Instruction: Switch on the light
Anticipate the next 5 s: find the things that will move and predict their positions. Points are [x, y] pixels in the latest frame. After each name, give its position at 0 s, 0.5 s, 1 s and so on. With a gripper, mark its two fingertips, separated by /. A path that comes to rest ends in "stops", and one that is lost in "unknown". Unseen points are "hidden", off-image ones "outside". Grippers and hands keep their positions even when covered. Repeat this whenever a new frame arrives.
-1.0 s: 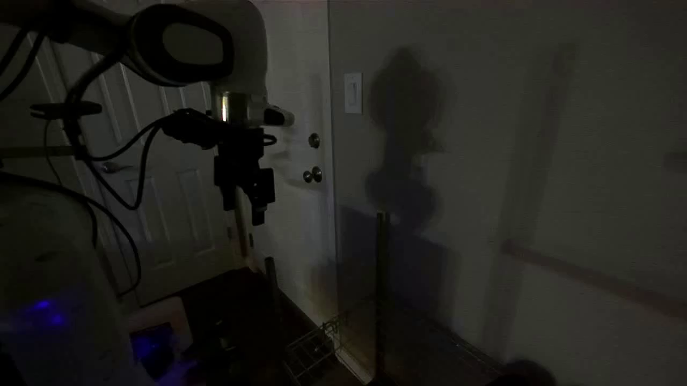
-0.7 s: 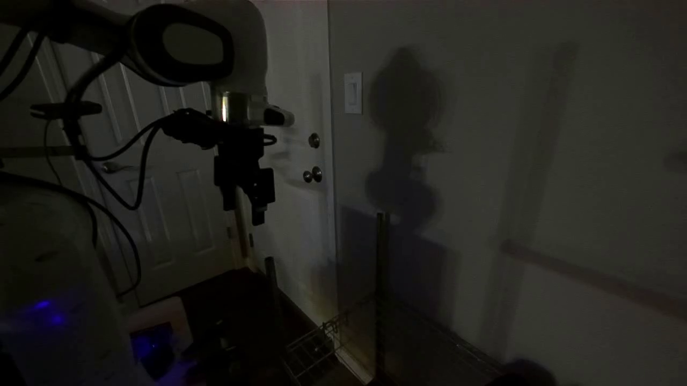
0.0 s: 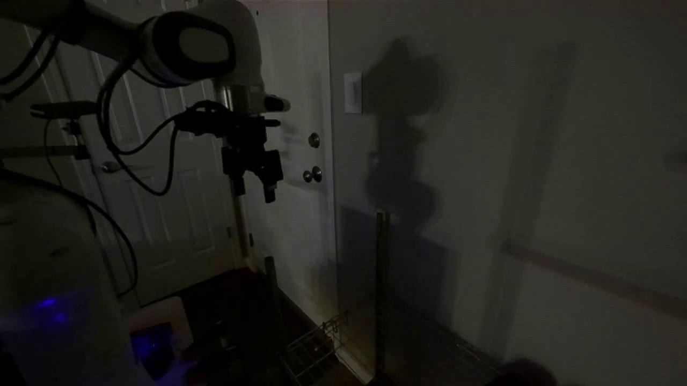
gripper: [269, 203]/[242, 196] [285, 168]/[261, 168] [298, 136]/[279, 138] [304, 129]/[286, 130] [304, 129]/[286, 130] [316, 123]/[299, 127] [334, 107]/[326, 110] [337, 99]/[337, 99] [341, 90]/[341, 90] [345, 92]/[345, 92] [350, 92]/[350, 92]

